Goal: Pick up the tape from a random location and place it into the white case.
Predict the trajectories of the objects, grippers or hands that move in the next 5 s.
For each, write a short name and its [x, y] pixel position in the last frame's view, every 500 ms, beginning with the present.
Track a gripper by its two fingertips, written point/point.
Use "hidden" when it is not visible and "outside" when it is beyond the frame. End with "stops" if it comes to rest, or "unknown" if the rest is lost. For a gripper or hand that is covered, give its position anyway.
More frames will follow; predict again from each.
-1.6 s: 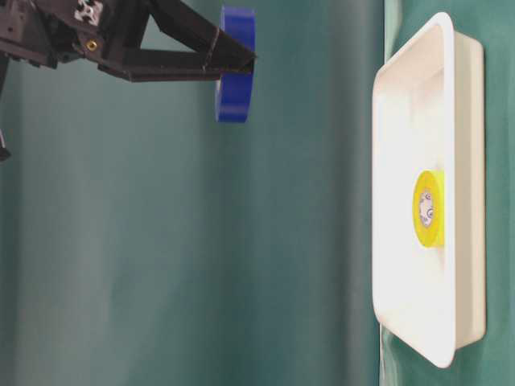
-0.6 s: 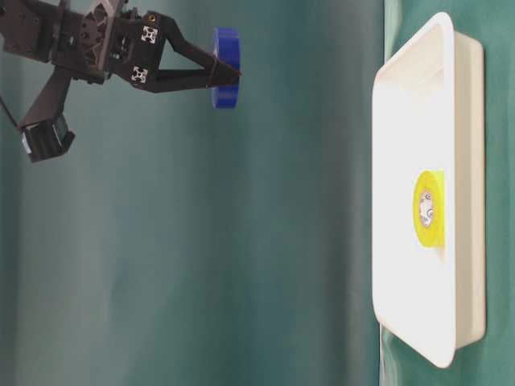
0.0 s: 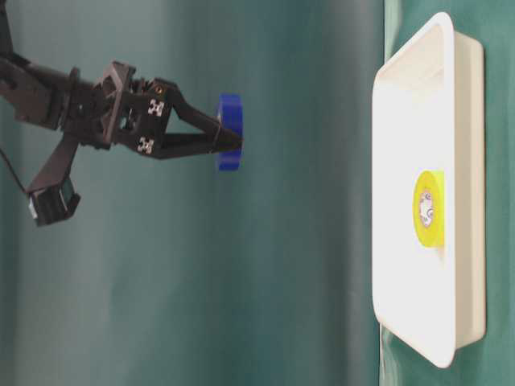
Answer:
blue tape roll: [230, 132] [259, 134] [288, 136] [317, 138] [386, 134] [417, 129] [427, 127] stops
right gripper: [242, 142]/[240, 136] [273, 144]/[270, 137] [304, 145]/[301, 139] [335, 146]/[331, 140] [409, 141]/[399, 134] [440, 136]/[427, 129] [439, 138]/[419, 129] [325, 129]/[314, 124] [234, 103]/[225, 90] [214, 106]/[206, 93] [194, 96]/[187, 83]

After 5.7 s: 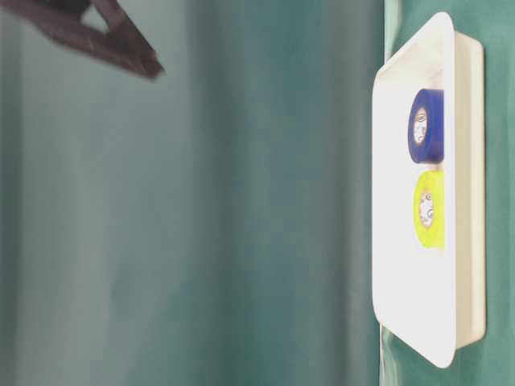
left gripper: outside outside outside outside outside outside outside outside [255, 368]/[278, 384] [280, 329]/[302, 377] [313, 327]/[341, 379]

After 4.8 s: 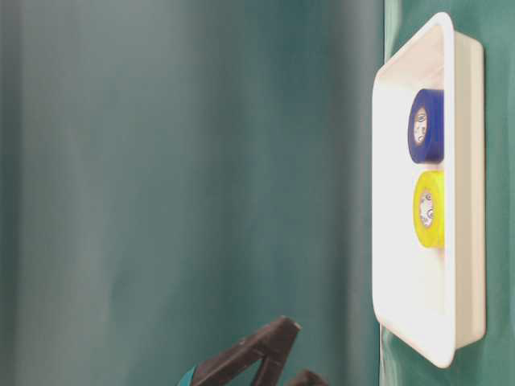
left gripper: [294, 323]/[319, 376] [336, 331]/[368, 384] [352, 333]/[386, 384] [365, 327]/[404, 382] [462, 328]/[495, 384] [509, 326]/[513, 382] [513, 325]/[513, 380] [513, 325]/[513, 379] [513, 327]/[513, 375] [513, 337]/[513, 363] [513, 339]/[513, 361]

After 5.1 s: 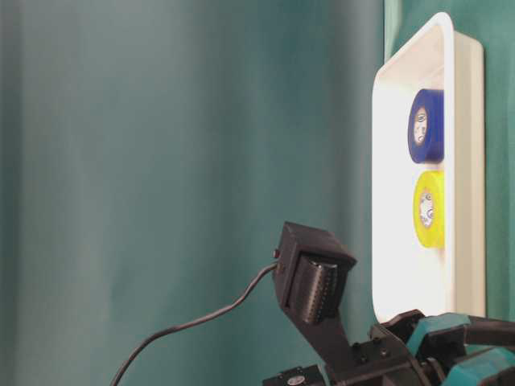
green tape roll: hidden [463, 349] [326, 341] [238, 345] [168, 351] [141, 354] [142, 352] [146, 348] [160, 335] [167, 340] [177, 295]
left gripper: [513, 339]/[513, 361] [484, 350]/[504, 370] [336, 346]/[353, 366] [246, 348]/[256, 369] [175, 353]/[179, 376] [147, 356]/[149, 378] [149, 354]/[150, 375] [153, 349]/[155, 369] [165, 332]/[168, 332] [171, 336]/[176, 334] [182, 290]/[186, 287]

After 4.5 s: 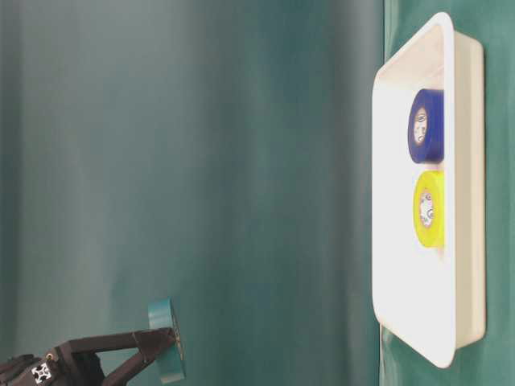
green tape roll: [167, 341] [177, 296] [185, 261] [186, 263] [208, 266] [295, 275] [379, 284] [393, 279] [416, 273] [424, 271] [424, 271]
left gripper: [171, 337]/[175, 335] [182, 291]/[186, 288] [191, 255]/[195, 251] [192, 257]/[196, 253] [214, 260]/[218, 256] [304, 268]/[310, 264] [391, 276]/[400, 272] [404, 271]/[414, 268] [405, 272]/[418, 262] [398, 273]/[413, 262] [287, 271]/[301, 256]

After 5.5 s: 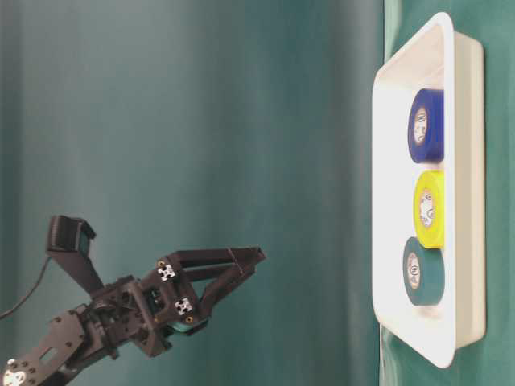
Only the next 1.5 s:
left gripper: [254, 269]/[265, 254] [260, 240]/[273, 239] [249, 234]/[263, 244] [177, 313]/[186, 320]

